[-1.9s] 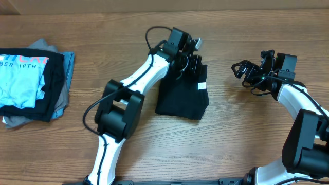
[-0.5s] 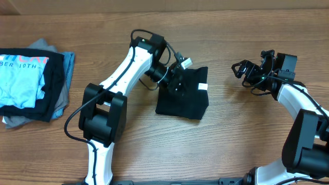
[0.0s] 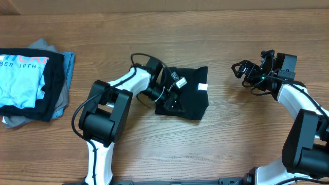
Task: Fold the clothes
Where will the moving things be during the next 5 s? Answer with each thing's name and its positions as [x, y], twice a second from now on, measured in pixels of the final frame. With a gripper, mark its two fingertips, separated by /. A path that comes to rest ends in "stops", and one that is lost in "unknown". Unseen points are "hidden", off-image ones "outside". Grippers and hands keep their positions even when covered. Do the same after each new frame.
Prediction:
robot's left gripper: [185, 109]/[185, 109] [184, 109]/[184, 109] [199, 97]/[199, 97] [206, 116]/[206, 116] [218, 96]/[218, 96] [208, 88]/[208, 88] [205, 92]/[205, 92] [203, 72]/[203, 72] [203, 80]/[203, 80] [180, 54]/[180, 53] [166, 74]/[166, 74]

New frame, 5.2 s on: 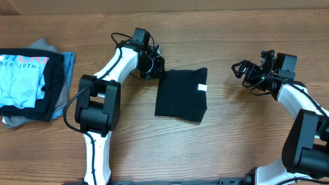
folded black garment with white tag: [182, 95] [182, 95] [182, 95] [182, 95] [182, 95] [182, 95] [182, 95] [182, 94] [182, 94] [182, 93] [180, 80]
robot's left gripper: [165, 75]/[165, 75] [164, 68]/[164, 68] [170, 99]/[170, 99] [170, 111]/[170, 111] [174, 101]/[174, 101] [147, 82]/[170, 81] [152, 89]/[175, 91] [153, 86]/[176, 88] [159, 91]/[174, 92] [168, 91]/[169, 92] [172, 77]/[174, 78]

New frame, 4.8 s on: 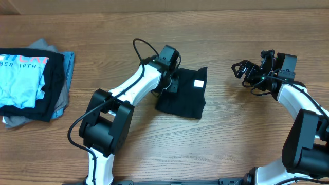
folded black garment with white tag: [182, 92] [176, 61] [119, 42] [49, 43] [19, 50] [13, 48] [21, 64] [18, 75] stops
robot's left gripper: [169, 88]/[170, 88] [166, 56]/[167, 56] [112, 39]/[113, 38] [24, 43]/[25, 41] [10, 59]/[11, 57] outside [11, 71]/[11, 70] [5, 90]/[5, 89] outside outside [24, 84]/[24, 84]

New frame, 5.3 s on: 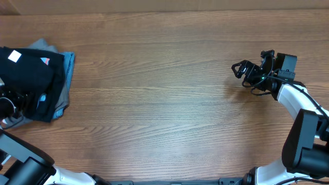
robot's left gripper: [34, 92]/[34, 92] [18, 67]/[18, 67] [11, 66]/[11, 66] [28, 81]/[28, 81] [3, 61]/[3, 61] [1, 56]/[1, 56] [8, 60]/[8, 60] [8, 31]/[8, 31] [55, 51]/[55, 51] [52, 52]/[52, 52] [56, 27]/[59, 24]

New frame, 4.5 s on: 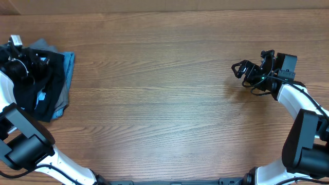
robot's left gripper: [52, 52]/[52, 52] [56, 27]/[59, 24] [31, 99]/[56, 78] [13, 84]/[42, 65] stops
robot's right gripper: [234, 67]/[250, 76] [234, 68]/[250, 76] [234, 67]/[250, 76] [234, 68]/[250, 76] [234, 67]/[250, 76] [234, 67]/[250, 76] [234, 67]/[250, 76] [234, 67]/[250, 76] [231, 62]/[247, 69] [193, 75]/[213, 60] [240, 131]/[270, 107]

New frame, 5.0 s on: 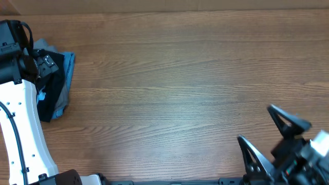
robot's left gripper: [12, 86]/[42, 67] [12, 86]/[42, 67] [12, 86]/[42, 67] [12, 86]/[42, 67] [12, 86]/[42, 67] [12, 86]/[42, 67] [11, 86]/[41, 67] outside/[8, 91] [18, 160]/[49, 132] [48, 114]/[75, 99] [69, 109]/[95, 101]
robot's right gripper: [240, 131]/[270, 107] [240, 135]/[270, 118] [236, 113]/[267, 98] [234, 101]/[259, 96] [234, 103]/[257, 102] stops

